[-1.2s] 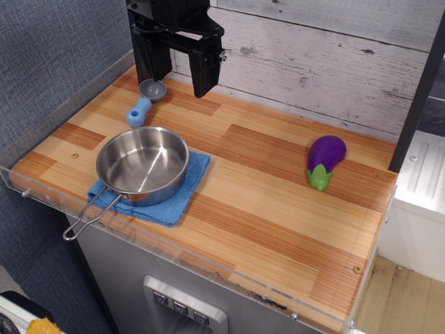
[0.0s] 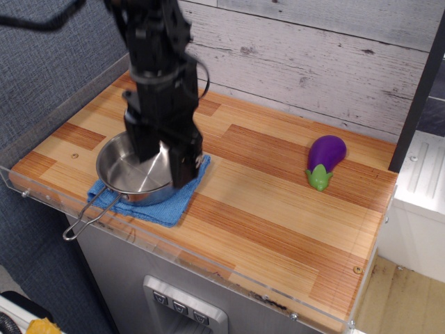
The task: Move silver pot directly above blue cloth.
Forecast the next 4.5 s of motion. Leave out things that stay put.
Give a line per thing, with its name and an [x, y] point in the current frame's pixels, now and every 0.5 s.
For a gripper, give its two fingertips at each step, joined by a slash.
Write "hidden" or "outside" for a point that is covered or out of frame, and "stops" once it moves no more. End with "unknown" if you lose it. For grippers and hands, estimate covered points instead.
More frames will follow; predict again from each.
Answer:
silver pot: [141, 168] [141, 168] [146, 170] [156, 153] [187, 128] [234, 115] [216, 126] [200, 122] [207, 127] [207, 127]
black robot gripper: [146, 159]/[181, 185] [154, 185]/[185, 210] [166, 193]/[183, 207] [177, 178]/[186, 186] [204, 149]/[213, 157] [246, 132]/[255, 139] [227, 145]/[235, 151] [209, 142]/[218, 149] [211, 136]/[227, 148] [158, 101]/[195, 117]

